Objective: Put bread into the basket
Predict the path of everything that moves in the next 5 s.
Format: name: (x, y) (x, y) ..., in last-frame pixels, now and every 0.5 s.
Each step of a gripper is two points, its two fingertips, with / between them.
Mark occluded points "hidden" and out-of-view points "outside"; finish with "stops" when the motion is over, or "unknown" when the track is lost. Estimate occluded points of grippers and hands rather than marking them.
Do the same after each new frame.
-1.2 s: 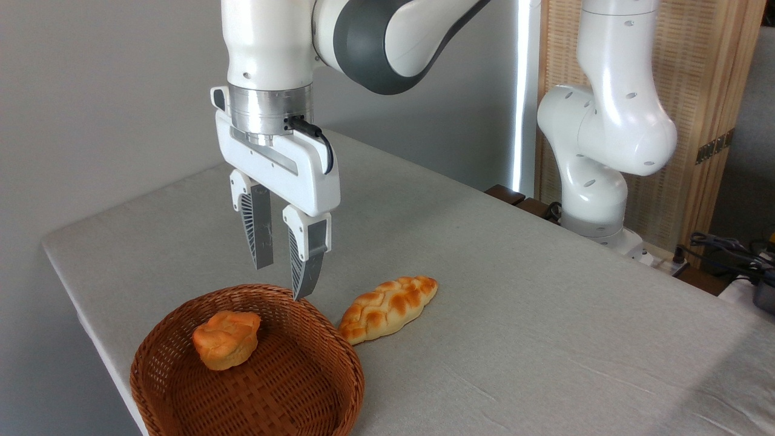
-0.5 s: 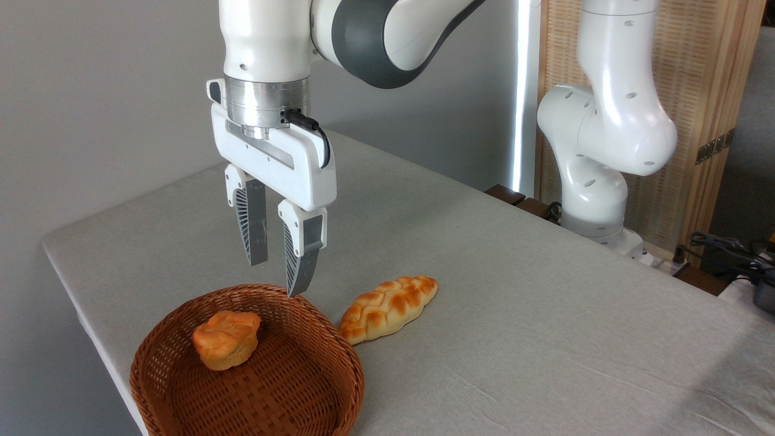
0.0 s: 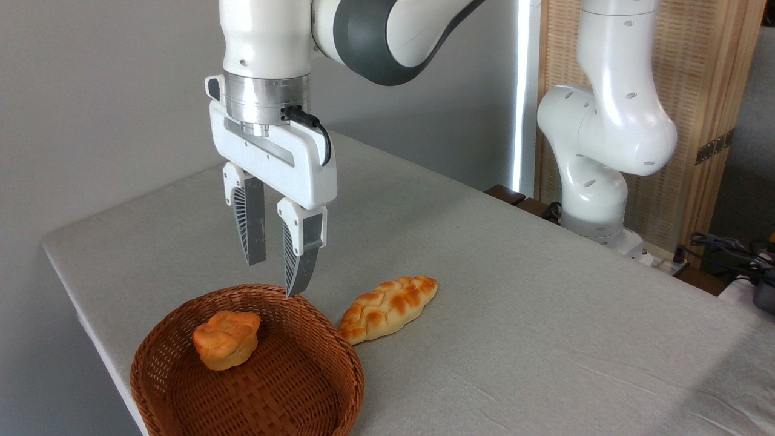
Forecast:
long braided bread: (387, 308) (387, 308) (387, 308) (387, 308) (387, 308) (387, 308) (387, 308) (388, 300) (390, 281) (334, 261) (251, 295)
robot gripper: (256, 264)/(295, 296) (274, 263)/(314, 293) (292, 262)/(332, 291) (345, 261)/(380, 291) (367, 278)/(403, 310) (368, 296)/(399, 327) (369, 298)/(398, 328) (371, 291)/(398, 319) (375, 270)/(401, 297) (324, 248)/(348, 276) (248, 284)/(267, 313)

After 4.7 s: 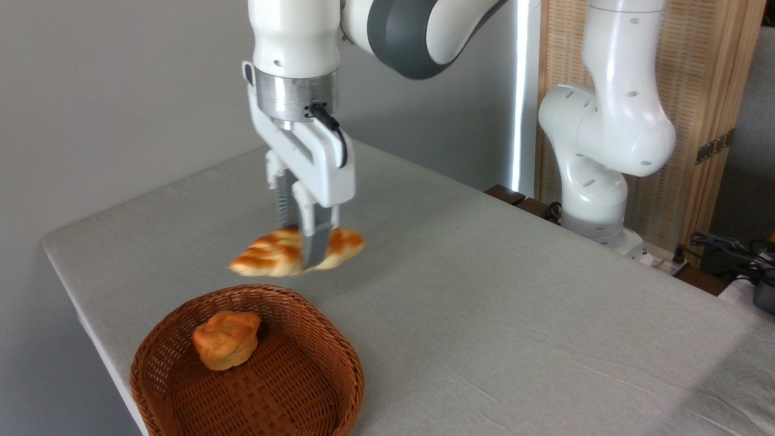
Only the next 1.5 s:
long braided bread: (297, 252) (220, 323) (225, 350) (234, 380)
robot gripper: (289, 239)/(311, 268) (220, 314)/(237, 344) (223, 333)/(244, 365) (222, 331)/(251, 374)

